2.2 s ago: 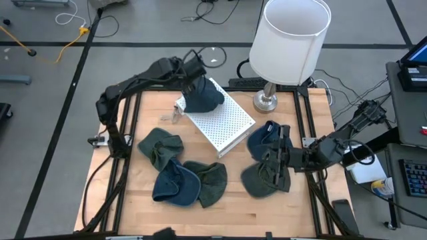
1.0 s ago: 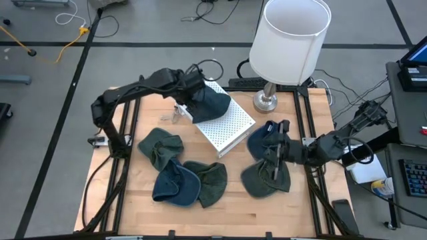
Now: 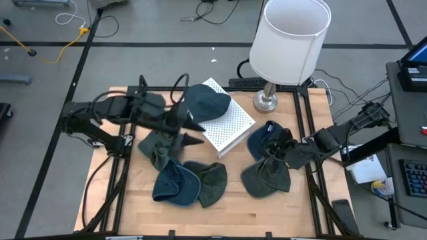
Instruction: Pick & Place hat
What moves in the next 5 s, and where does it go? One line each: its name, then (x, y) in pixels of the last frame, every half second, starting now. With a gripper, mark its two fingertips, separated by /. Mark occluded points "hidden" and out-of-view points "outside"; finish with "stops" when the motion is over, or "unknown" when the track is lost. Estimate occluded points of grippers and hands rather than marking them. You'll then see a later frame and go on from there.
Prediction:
blue denim cap: (268, 141) (268, 141) (268, 141) (268, 141) (268, 141) (268, 141) (273, 142) (276, 148) (280, 159) (284, 170) (262, 169)
olive green cap: (266, 175) (266, 175) (266, 175) (266, 176) (266, 176) (266, 175) (267, 168) (264, 168) (259, 175) (254, 181) (254, 181)
robot's left gripper: (205, 130)/(204, 141) (192, 148)/(190, 157) (186, 154)/(183, 164) (186, 154)/(183, 164) (186, 155)/(182, 165) (185, 158)/(181, 168) (184, 159)/(181, 168) (185, 156)/(182, 166) (185, 156)/(182, 166) (186, 156)/(182, 166) (187, 153)/(183, 163)
robot's right gripper: (259, 152)/(262, 146) (280, 158)/(282, 148) (288, 158)/(286, 148) (287, 157)/(285, 148) (286, 155)/(284, 147) (284, 155)/(282, 149) (291, 146)/(291, 146) (285, 163)/(285, 162) (294, 177)/(294, 177) (291, 177)/(291, 177) (273, 181)/(273, 181)

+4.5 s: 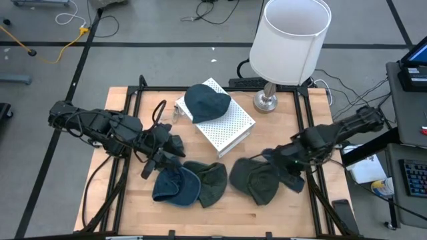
blue denim cap: (284, 170) (262, 169) (243, 146) (228, 127) (217, 120) (216, 118) (216, 120) (214, 122) (213, 132) (203, 122) (181, 109)
robot's left gripper: (186, 156)/(182, 166) (187, 153)/(183, 163) (187, 146)/(185, 158) (172, 136)/(176, 149) (170, 141)/(177, 151) (180, 135)/(186, 145) (186, 130)/(193, 140) (187, 134)/(189, 137) (181, 125)/(183, 128) (181, 108)/(183, 111) (177, 88)/(180, 90)
robot's right gripper: (291, 177)/(291, 177) (273, 181)/(273, 181) (253, 156)/(253, 156) (240, 143)/(239, 143) (229, 137)/(229, 137) (229, 136)/(229, 136) (229, 138)/(229, 138) (227, 137)/(226, 137) (224, 154)/(223, 152) (238, 191)/(236, 187) (230, 176)/(229, 172)

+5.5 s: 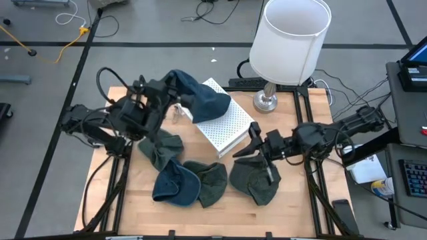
blue denim cap: (181, 87) (175, 72) (187, 51) (206, 60) (212, 65) (208, 68) (202, 68) (196, 69) (199, 77) (204, 86) (209, 95)
robot's left gripper: (173, 70)/(176, 71) (163, 59)/(166, 58) (173, 37)/(176, 36) (197, 45)/(200, 45) (202, 51)/(204, 51) (203, 55)/(206, 55) (200, 56)/(203, 56) (183, 54)/(185, 54) (189, 57)/(191, 56) (197, 71)/(200, 70) (204, 81)/(207, 81)
robot's right gripper: (235, 161)/(233, 157) (237, 149)/(236, 145) (245, 143)/(244, 139) (271, 148)/(268, 145) (272, 153)/(269, 150) (269, 156)/(266, 153) (271, 159)/(267, 156) (269, 160)/(265, 157) (267, 161)/(264, 158) stops

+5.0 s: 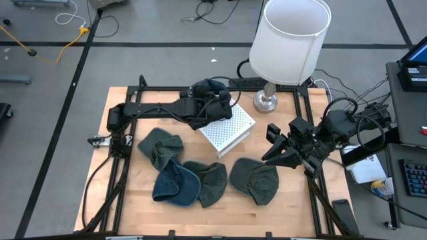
robot's left gripper: (204, 81)/(207, 81) (208, 93)/(220, 94) (209, 96)/(221, 101) (193, 97)/(202, 102) (177, 88)/(185, 93) (177, 90)/(184, 93) (182, 99)/(185, 98) (185, 107)/(187, 104) (190, 105)/(191, 101) (191, 102)/(192, 99) (192, 105)/(193, 102)
robot's right gripper: (266, 163)/(263, 160) (266, 164)/(261, 159) (266, 165)/(260, 159) (265, 164)/(260, 159) (265, 165)/(260, 158) (261, 167)/(257, 160) (257, 159)/(253, 152) (257, 158)/(253, 152) (255, 153)/(252, 147) (254, 154)/(251, 147) (248, 158)/(245, 151)

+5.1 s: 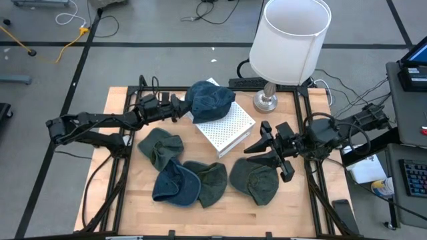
robot's left gripper: (193, 106)/(194, 103) (192, 102)/(192, 101) (191, 96)/(191, 96) (193, 101)/(193, 101) (193, 101)/(193, 101) (194, 103)/(194, 103) (194, 103)/(194, 103) (194, 102)/(194, 102) (194, 102)/(194, 102) (192, 99)/(192, 99) (188, 100)/(188, 100)
robot's right gripper: (247, 159)/(244, 152) (245, 160)/(243, 153) (245, 160)/(243, 153) (245, 158)/(242, 152) (229, 132)/(233, 126) (215, 134)/(218, 124) (220, 116)/(222, 108) (220, 112)/(221, 105) (218, 107)/(218, 106) (216, 102)/(216, 101) (216, 97)/(216, 96)

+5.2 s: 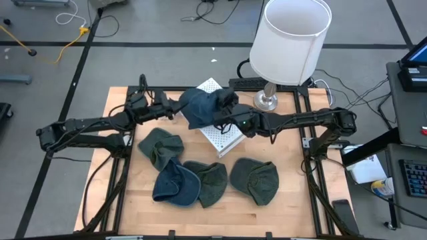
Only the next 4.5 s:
blue denim cap: (204, 105) (204, 102) (204, 100) (208, 96) (211, 95) (209, 94) (205, 91) (197, 87) (199, 80) (214, 81)
robot's left gripper: (188, 102)/(188, 102) (188, 106)/(188, 106) (186, 110)/(186, 110) (192, 108)/(192, 108) (197, 107)/(197, 107) (198, 97)/(198, 97) (187, 92)/(187, 91) (181, 89)/(181, 88) (178, 92)/(178, 91) (178, 91)/(177, 90)
robot's right gripper: (217, 91)/(217, 90) (217, 89)/(217, 88) (219, 80)/(219, 79) (215, 75)/(215, 74) (215, 76)/(215, 75) (213, 75)/(213, 75) (206, 79)/(206, 78) (205, 75)/(205, 74) (210, 63)/(210, 63) (210, 63)/(210, 62)

